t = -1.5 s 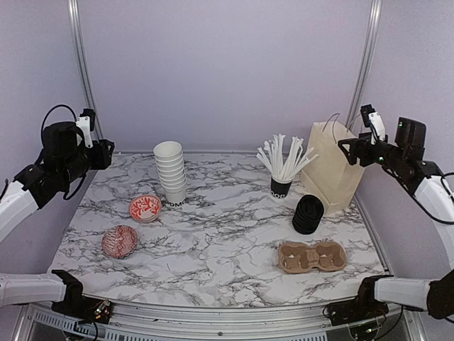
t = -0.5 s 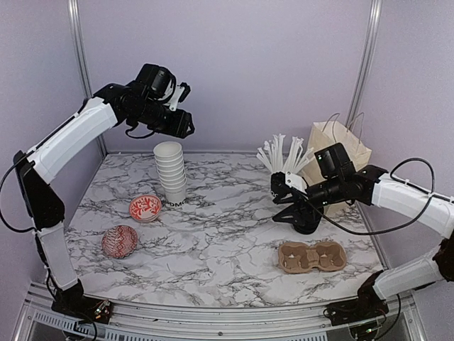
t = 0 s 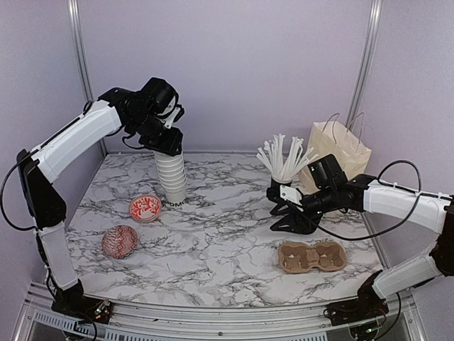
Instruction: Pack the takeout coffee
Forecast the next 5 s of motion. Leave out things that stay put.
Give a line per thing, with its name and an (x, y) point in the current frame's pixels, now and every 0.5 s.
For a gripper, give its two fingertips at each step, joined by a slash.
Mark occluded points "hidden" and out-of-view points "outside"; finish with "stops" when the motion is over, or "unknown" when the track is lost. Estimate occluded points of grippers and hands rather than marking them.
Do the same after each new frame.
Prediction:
white paper cup: (169, 157) (169, 155) (170, 152) (170, 150) (175, 145) (201, 166) (209, 225) (214, 229) stops
robot's left gripper: (165, 149)/(180, 153) (174, 155)/(179, 157) (177, 154)/(177, 154) (178, 135)/(179, 135) (175, 121)/(176, 121) (214, 176)/(215, 176) (218, 226)/(218, 226) (225, 231)/(225, 232) (224, 230)/(229, 238) (223, 226)/(230, 236) (222, 222)/(229, 233)
robot's right gripper: (271, 228)/(271, 215) (272, 231)/(272, 218) (271, 233)/(272, 220) (271, 233)/(272, 220) (271, 234)/(271, 222) (285, 212)/(286, 201) (305, 204)/(308, 196) (304, 214)/(307, 209) (300, 219)/(303, 212) stops

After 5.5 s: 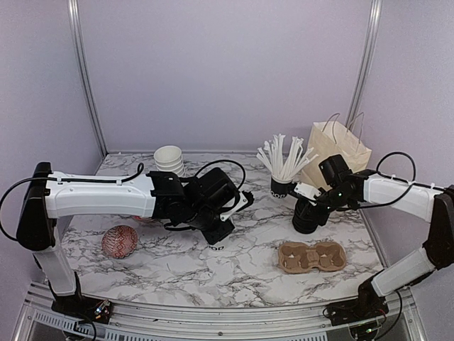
black cup lid: (307, 207) (308, 206) (307, 201) (290, 167) (279, 161) (279, 161) (279, 161) (278, 161) (251, 166) (219, 185) (212, 206)
robot's left gripper: (221, 221)/(229, 233) (220, 217)/(229, 231) (223, 209)/(234, 225) (221, 178)/(240, 203) (251, 154)/(272, 188) (260, 156)/(279, 185) (268, 151)/(288, 180) (270, 155)/(288, 178) (243, 154)/(263, 175) (197, 180)/(216, 197) (200, 200)/(217, 216)
robot's right gripper: (301, 217)/(303, 215) (304, 215)/(304, 213) (304, 213)/(305, 211) (290, 179)/(290, 177) (289, 172)/(288, 171) (289, 172)/(288, 171) (288, 173)/(287, 172) (288, 173)/(286, 172) (286, 175)/(283, 166) (269, 185)/(271, 179) (259, 199)/(260, 193)

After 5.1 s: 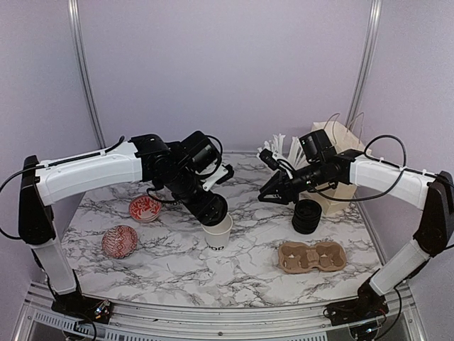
black cup lid: (214, 210) (216, 216) (217, 218) stops
robot's left gripper: (201, 202)/(218, 218) (204, 208)/(220, 224) (207, 209)/(222, 225) (205, 208)/(221, 224) (206, 211)/(221, 227) (207, 213)/(224, 231) (191, 192)/(217, 210) (183, 217)/(206, 217) (195, 212)/(211, 208) (203, 218)/(214, 214) (206, 216)/(215, 214)
robot's right gripper: (259, 199)/(261, 193) (259, 199)/(261, 193) (260, 199)/(262, 193) (260, 198)/(262, 192) (260, 199)/(262, 193) (261, 200)/(262, 194) (258, 202)/(261, 197) (240, 222)/(241, 221) (234, 220)/(235, 220) stops

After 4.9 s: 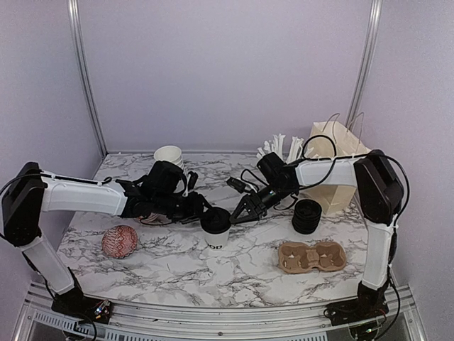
robot's left gripper: (206, 216)/(215, 214) (207, 217)/(214, 214) (205, 218)/(213, 215) (196, 220)/(211, 216) (198, 210)/(215, 208) (197, 223)/(211, 221) (191, 223)/(206, 220) (193, 219)/(205, 216) (196, 221)/(205, 218) (195, 221)/(205, 217) (179, 198)/(192, 193)
robot's right gripper: (231, 221)/(232, 223) (230, 218)/(232, 219) (226, 213)/(228, 213) (225, 207)/(228, 206) (236, 229)/(239, 226) (227, 230)/(229, 229) (230, 215)/(232, 215) (228, 222)/(230, 223) (226, 221)/(227, 222) (223, 217)/(225, 218) (222, 217)/(224, 218)

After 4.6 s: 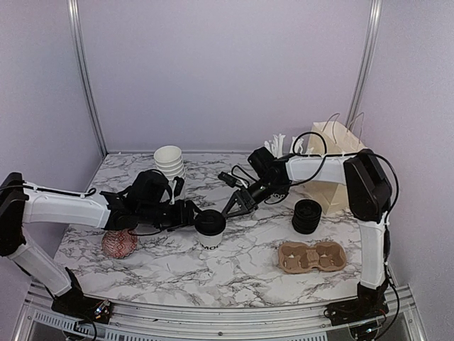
white paper cup: (210, 232) (209, 233) (207, 234) (208, 233) (214, 232) (220, 230) (216, 227) stops
black cup lid: (210, 222) (208, 223) (207, 224) (208, 223) (215, 223) (221, 220) (216, 217) stops
robot's left gripper: (191, 220)/(205, 216) (175, 212)/(186, 207) (183, 228)/(189, 225) (188, 229)/(194, 225) (192, 228)/(197, 225) (194, 194)/(207, 191) (152, 146)/(182, 147) (132, 139)/(165, 139) (140, 142)/(171, 146) (139, 146)/(170, 151) (140, 148)/(171, 152)
robot's right gripper: (223, 217)/(224, 217) (222, 218)/(223, 218) (220, 220)/(222, 220) (221, 220)/(223, 221) (223, 219)/(226, 219) (234, 194)/(235, 193) (243, 178)/(246, 164) (223, 210)/(221, 183) (216, 220)/(213, 196) (216, 226)/(214, 206) (213, 208)/(214, 191)

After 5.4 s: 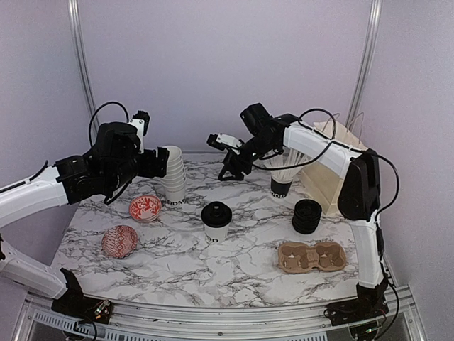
white paper cup: (216, 225) (216, 225) (216, 225) (216, 225) (217, 225) (218, 198) (230, 177) (229, 183) stops
black cup lid: (216, 215) (216, 215) (216, 215) (216, 215) (217, 214) (218, 187) (231, 167) (230, 173) stops
robot's left gripper: (137, 150)/(168, 154) (136, 152)/(165, 156) (136, 153)/(165, 156) (136, 153)/(165, 156) (137, 153)/(166, 156) (137, 155)/(165, 158) (136, 156)/(165, 159) (137, 156)/(166, 160) (160, 137)/(173, 140) (173, 150)/(181, 152) (177, 157)/(178, 157)
robot's right gripper: (220, 180)/(225, 165) (218, 214)/(216, 189) (217, 222)/(214, 197) (218, 221)/(216, 199) (218, 223)/(216, 203) (217, 198)/(219, 180) (228, 178)/(234, 164) (224, 179)/(233, 163) (233, 163)/(238, 145) (246, 192)/(247, 173) (245, 192)/(245, 173)

